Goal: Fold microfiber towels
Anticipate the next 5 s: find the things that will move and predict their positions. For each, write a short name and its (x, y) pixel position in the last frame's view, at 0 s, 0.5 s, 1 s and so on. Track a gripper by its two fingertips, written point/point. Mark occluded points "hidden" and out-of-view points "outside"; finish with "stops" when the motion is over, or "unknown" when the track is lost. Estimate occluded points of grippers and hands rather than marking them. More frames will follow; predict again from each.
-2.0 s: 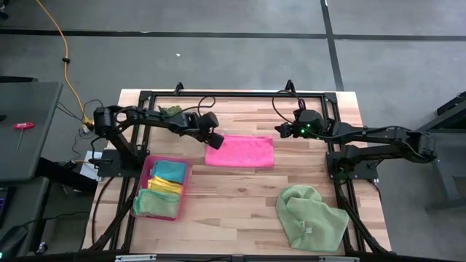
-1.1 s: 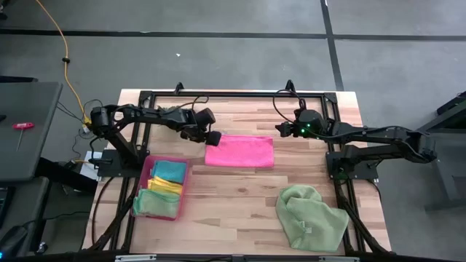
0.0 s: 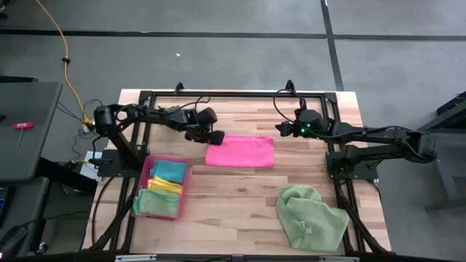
robot's left gripper: (210, 143)/(217, 144) (220, 146)/(226, 149) (222, 158)/(226, 162) (208, 118)/(214, 120) (205, 138)/(212, 141) (207, 144)/(214, 146) (208, 141)/(215, 143) (209, 144)/(216, 146) (211, 143)/(213, 143) (215, 134)/(215, 134) (220, 131)/(220, 131)

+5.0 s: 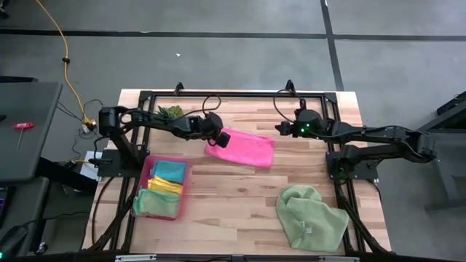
robot's left gripper: (220, 131)/(220, 131) (220, 124)/(220, 124) (219, 126)/(219, 126) (219, 127)/(219, 127) (217, 127)/(217, 127) (216, 124)/(216, 124) (215, 125)/(216, 125) (213, 122)/(215, 123) (212, 111)/(218, 116) (212, 134)/(211, 142) (209, 145)/(206, 151)
robot's right gripper: (275, 126)/(282, 127) (272, 139)/(278, 139) (267, 141)/(273, 142) (270, 142)/(272, 143) (270, 142)/(270, 142) (274, 137)/(274, 137) (275, 137)/(275, 137) (274, 137)/(275, 138) (273, 124)/(278, 125) (268, 137)/(271, 133) (267, 141)/(271, 137)

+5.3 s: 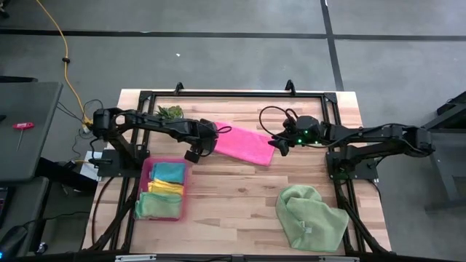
robot's left gripper: (206, 141)/(204, 147) (207, 144)/(205, 149) (207, 145)/(205, 148) (205, 146)/(205, 146) (204, 147)/(204, 147) (204, 147)/(204, 147) (204, 147)/(204, 147) (202, 152)/(202, 152) (203, 162)/(203, 162) (205, 159)/(205, 159) (209, 156)/(209, 156)
robot's right gripper: (268, 142)/(271, 138) (268, 143)/(272, 138) (269, 145)/(271, 139) (269, 155)/(270, 147) (264, 172)/(262, 163) (263, 169)/(263, 163) (265, 170)/(265, 164) (267, 169)/(267, 168) (274, 164)/(274, 164) (274, 165)/(274, 165) (275, 156)/(275, 156)

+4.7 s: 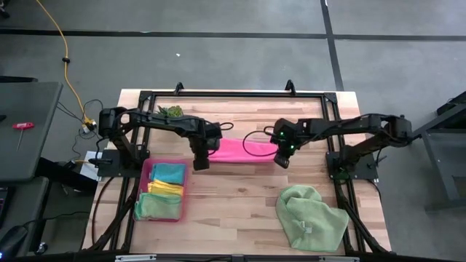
pink microfiber towel: (243, 151) (245, 150) (246, 148) (247, 146) (248, 143) stops
robot's left gripper: (204, 159)/(204, 159) (208, 155)/(208, 155) (214, 148)/(214, 148) (214, 145)/(214, 145) (216, 137)/(216, 137) (216, 135)/(216, 135) (216, 136)/(216, 137) (214, 132)/(216, 134) (209, 126)/(213, 129) (230, 134)/(232, 138) (226, 130)/(228, 134)
robot's right gripper: (275, 160)/(275, 160) (275, 156)/(275, 156) (276, 150)/(276, 150) (278, 146)/(278, 146) (280, 140)/(280, 140) (282, 137)/(282, 137) (282, 137)/(282, 137) (280, 134)/(280, 134) (284, 132)/(291, 130) (286, 141)/(291, 137) (281, 142)/(285, 142)

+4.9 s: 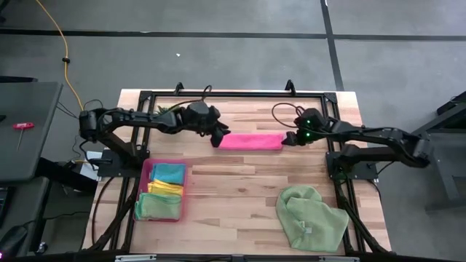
pink microfiber towel: (249, 142) (249, 142) (249, 142) (249, 142) (249, 142) (250, 142) (254, 142) (269, 142) (272, 142) (268, 142) (264, 143)
robot's left gripper: (229, 129)/(231, 133) (212, 139)/(212, 140) (210, 143)/(210, 143) (211, 143)/(211, 143) (211, 143)/(211, 143) (211, 143)/(211, 143) (215, 143)/(215, 143) (225, 144)/(225, 144) (235, 145)/(235, 145) (240, 144)/(240, 144) (241, 144)/(241, 144)
robot's right gripper: (281, 143)/(286, 143) (281, 142)/(285, 142) (281, 142)/(285, 143) (278, 139)/(283, 139) (278, 141)/(283, 141) (275, 143)/(280, 143) (281, 141)/(281, 141) (299, 138)/(299, 138) (298, 135)/(298, 135) (287, 137)/(287, 137) (275, 138)/(275, 138)

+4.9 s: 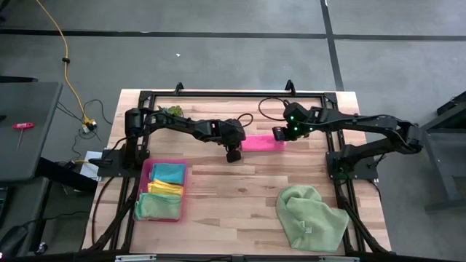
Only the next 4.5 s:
robot's left gripper: (241, 144)/(241, 144) (241, 144)/(241, 144) (242, 144)/(242, 144) (242, 144)/(242, 144) (242, 144)/(242, 144) (242, 143)/(242, 143) (241, 131)/(241, 131) (256, 140)/(256, 140) (260, 140)/(260, 140) (255, 142)/(255, 142)
robot's right gripper: (278, 139)/(278, 139) (270, 136)/(270, 136) (261, 139)/(261, 139) (253, 141)/(253, 141) (252, 141)/(253, 142) (249, 132)/(253, 133) (271, 139)/(275, 136) (275, 140)/(275, 140) (270, 141)/(270, 141) (267, 141)/(267, 141)

